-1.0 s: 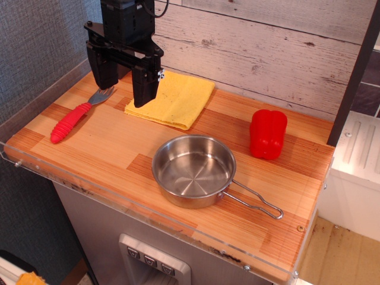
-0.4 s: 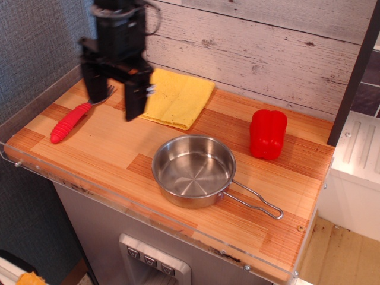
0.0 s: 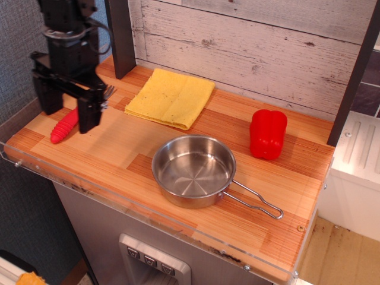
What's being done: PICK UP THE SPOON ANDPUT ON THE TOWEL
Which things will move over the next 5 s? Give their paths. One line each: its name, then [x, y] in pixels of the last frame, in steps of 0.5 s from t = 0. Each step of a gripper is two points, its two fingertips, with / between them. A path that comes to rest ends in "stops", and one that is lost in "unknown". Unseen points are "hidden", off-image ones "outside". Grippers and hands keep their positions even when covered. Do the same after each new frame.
red-handled fork: [81, 114] [81, 114] [81, 114] [79, 113] [76, 112] [94, 93] [151, 62] [160, 81] [153, 96] [153, 103] [153, 103]
black robot gripper: [55, 112]/[87, 130] [50, 109]/[78, 125] [53, 110]/[79, 126] [47, 120]/[70, 133] [47, 131]/[64, 138] [62, 109]/[78, 117] [122, 77]/[138, 85] [132, 99]/[151, 107] [124, 111]/[141, 119] [119, 107]/[148, 120] [106, 88]/[139, 103]

